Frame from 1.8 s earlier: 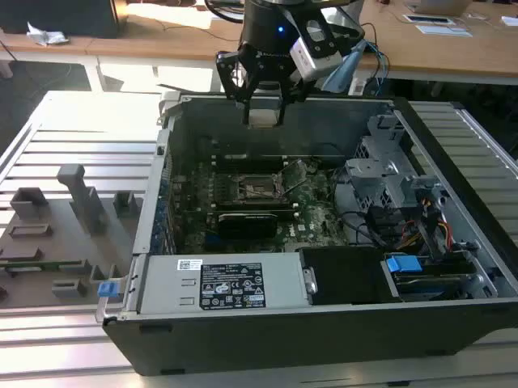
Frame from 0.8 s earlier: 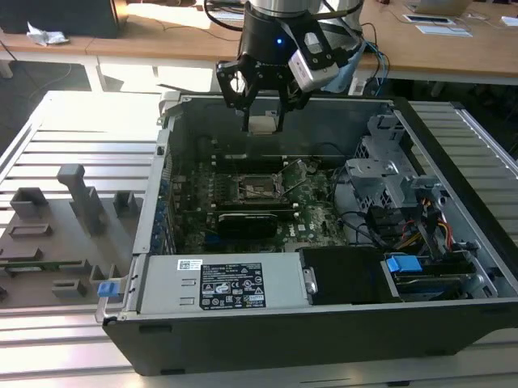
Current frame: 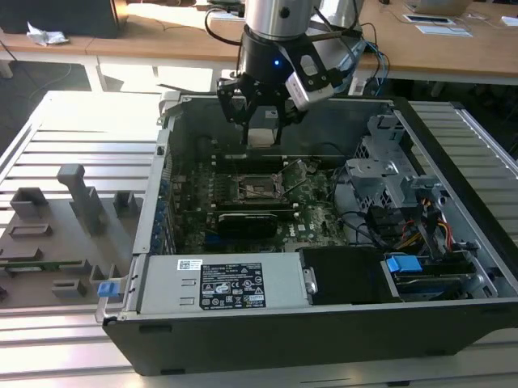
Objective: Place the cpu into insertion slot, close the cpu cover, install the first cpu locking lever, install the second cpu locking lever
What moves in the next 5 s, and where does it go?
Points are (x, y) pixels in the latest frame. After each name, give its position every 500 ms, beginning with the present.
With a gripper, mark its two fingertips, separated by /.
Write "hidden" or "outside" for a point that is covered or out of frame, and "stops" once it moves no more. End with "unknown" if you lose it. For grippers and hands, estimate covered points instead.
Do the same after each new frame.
silver square CPU: (261, 138) (261, 143) (261, 147) (263, 150) (265, 154) (266, 158) stops
gripper: (275, 142)/(247, 142) (274, 146)/(247, 146) (275, 150)/(248, 150) (280, 153)/(254, 154) (280, 157)/(254, 157) (279, 160)/(254, 160) (279, 160)/(254, 160) (280, 161)/(254, 160) stops

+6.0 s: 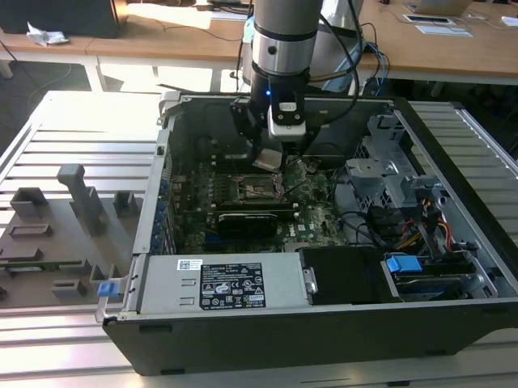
gripper: (283, 167)/(259, 158) (283, 168)/(260, 158) (283, 169)/(261, 159) (283, 170)/(262, 159) (283, 172)/(263, 159) (284, 174)/(264, 161) (283, 174)/(265, 161) (279, 175)/(261, 161) (275, 175)/(258, 161) stops

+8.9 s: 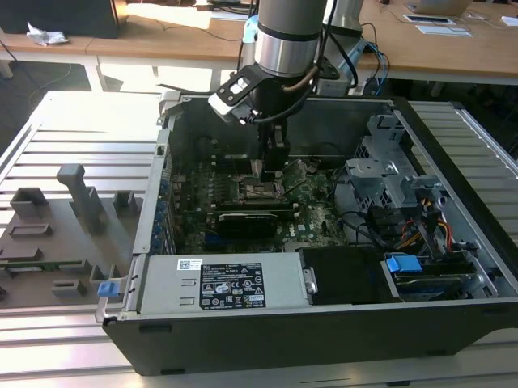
gripper: (268, 180)/(265, 162) (268, 180)/(265, 162) (269, 180)/(266, 163) (270, 177)/(267, 160) (270, 171)/(267, 155) (269, 169)/(266, 153) (269, 171)/(266, 155) (269, 173)/(266, 157) (268, 175)/(266, 159) (268, 176)/(266, 160) (268, 179)/(265, 163)

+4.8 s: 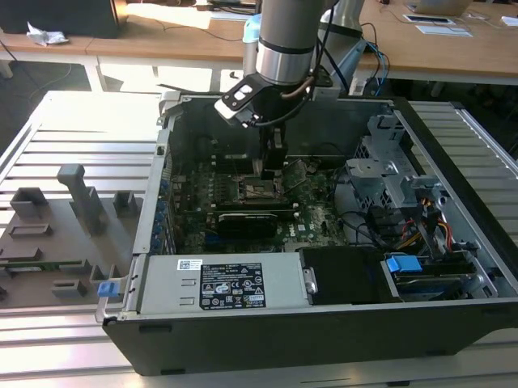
silver square CPU: (265, 168) (265, 170) (265, 172) (265, 173) (265, 175) (265, 177) (265, 179) stops
gripper: (268, 178)/(265, 162) (268, 181)/(265, 164) (268, 182)/(265, 166) (267, 184)/(265, 167) (267, 185)/(265, 169) (267, 187)/(265, 171) (267, 189)/(264, 172) (267, 190)/(264, 174) (266, 191)/(264, 175) (265, 192)/(263, 176) (262, 194)/(260, 178)

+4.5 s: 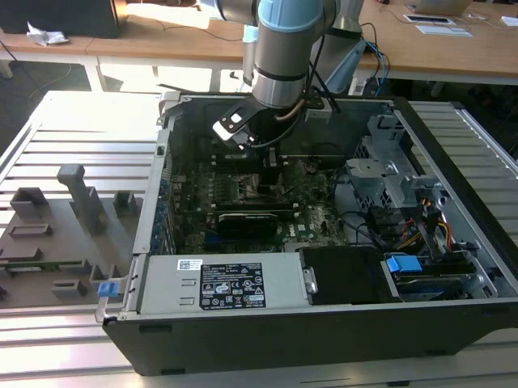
gripper: (265, 192)/(263, 176) (262, 194)/(260, 178) (261, 195)/(259, 179) (260, 196)/(258, 180) (260, 196)/(258, 180) (260, 196)/(258, 180) (260, 196)/(258, 180) (261, 197)/(258, 178) (261, 191)/(258, 173) (260, 187)/(258, 178) (257, 184)/(257, 184)

